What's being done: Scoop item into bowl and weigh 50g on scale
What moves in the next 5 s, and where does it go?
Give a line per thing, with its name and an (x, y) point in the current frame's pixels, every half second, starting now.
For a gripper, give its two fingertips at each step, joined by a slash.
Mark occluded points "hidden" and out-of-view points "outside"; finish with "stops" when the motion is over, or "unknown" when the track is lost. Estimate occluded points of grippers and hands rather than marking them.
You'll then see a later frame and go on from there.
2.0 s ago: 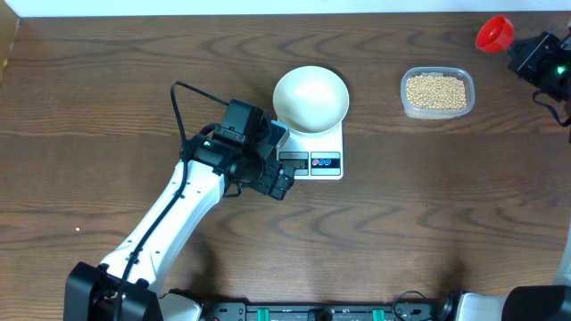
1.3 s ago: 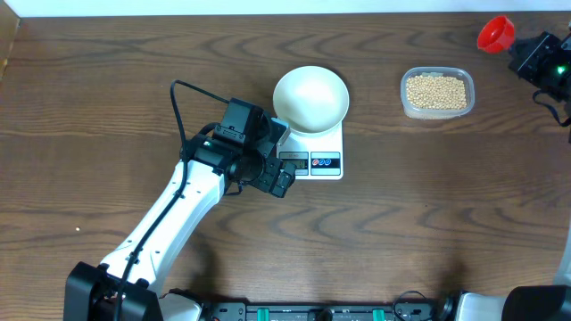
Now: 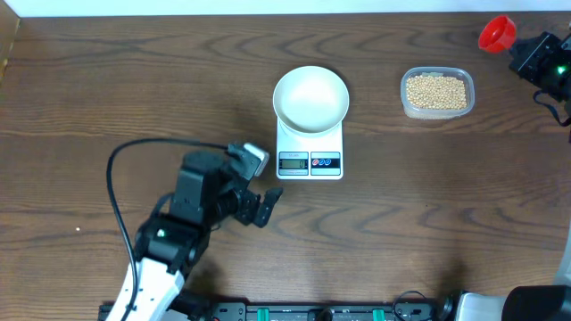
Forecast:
red measuring scoop: (499, 35) (497, 39) (496, 41) (495, 42) (492, 52) (486, 63) (489, 50) (493, 46) (471, 69) hidden hidden
robot's left gripper: (244, 165)/(281, 191) (247, 180)/(282, 204) (250, 174)/(284, 197) stops
robot's right gripper: (517, 45)/(517, 45) (515, 49)/(515, 49) (515, 50)/(515, 50) (514, 51)/(514, 51) (511, 58)/(511, 58) (503, 71)/(503, 71) (510, 54)/(510, 54) (513, 53)/(513, 53) (490, 72)/(490, 72) (484, 83)/(484, 83) (468, 80)/(468, 80)

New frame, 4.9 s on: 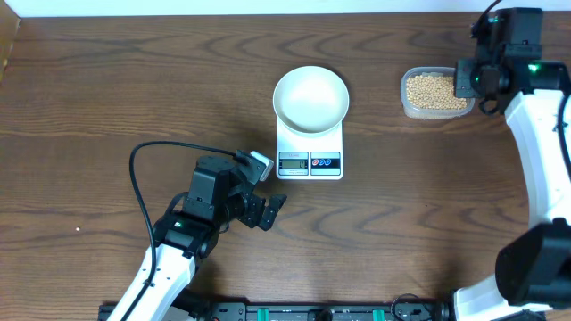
red measuring scoop: hidden hidden hidden hidden hidden hidden (441, 95) (443, 95) (451, 94) (453, 85) (450, 74)
robot's right gripper: (470, 77)/(470, 77) (467, 87)/(467, 87) (443, 93)/(443, 93) (429, 96)/(429, 96) (429, 97)/(429, 97) (427, 98)/(427, 98) (447, 97)/(447, 97) (460, 104)/(460, 104) (467, 101)/(467, 101) (475, 89)/(475, 89) (477, 82)/(477, 82)

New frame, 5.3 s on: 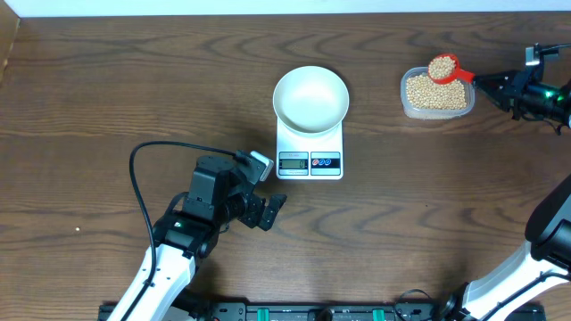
red measuring scoop: (448, 70) (426, 60) (360, 48) (330, 72) (327, 91) (325, 91) (325, 86) (319, 75) (356, 54) (434, 62) (445, 87)
robot's right gripper: (474, 79)/(474, 79) (453, 70)/(453, 70) (387, 57)/(387, 57) (361, 79)/(361, 79) (349, 95)/(349, 95) (346, 88)/(346, 88) (337, 85)/(337, 85) (330, 86)/(330, 86) (380, 52)/(380, 52) (453, 66)/(453, 66) (456, 89)/(456, 89)

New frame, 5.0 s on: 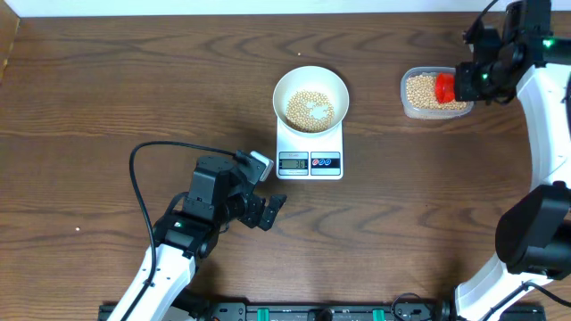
red measuring scoop: (445, 87) (431, 90) (428, 92) (446, 84) (463, 76) (461, 61) (414, 44) (361, 45) (329, 70) (323, 75) (318, 80)
robot's right gripper: (456, 89)/(456, 89) (437, 96)/(437, 96) (443, 96)/(443, 96) (468, 94)/(468, 94) (488, 90)/(488, 90) (499, 80)/(499, 80) (444, 53)/(444, 53) (384, 54)/(384, 54) (354, 78)/(354, 78) (340, 90)/(340, 90) (338, 84)/(338, 84)

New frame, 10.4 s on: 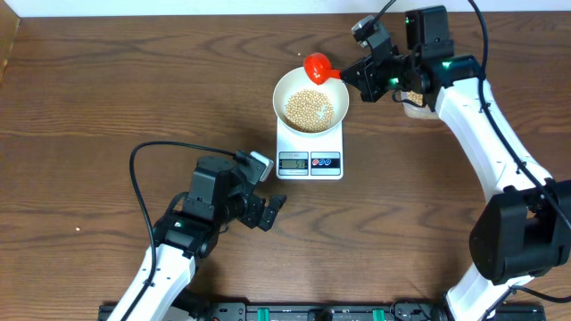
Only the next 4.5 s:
red measuring scoop: (320, 69) (325, 61) (346, 53) (393, 39) (451, 76) (442, 85) hidden (425, 51) (350, 54) (315, 67)
robot's right gripper: (343, 75)/(343, 75) (351, 68)/(351, 68) (354, 63)/(354, 63) (424, 51)/(424, 51) (470, 83)/(470, 83) (449, 90)/(449, 90) (454, 87)/(454, 87) (427, 58)/(427, 58) (354, 61)/(354, 61) (335, 80)/(335, 80)

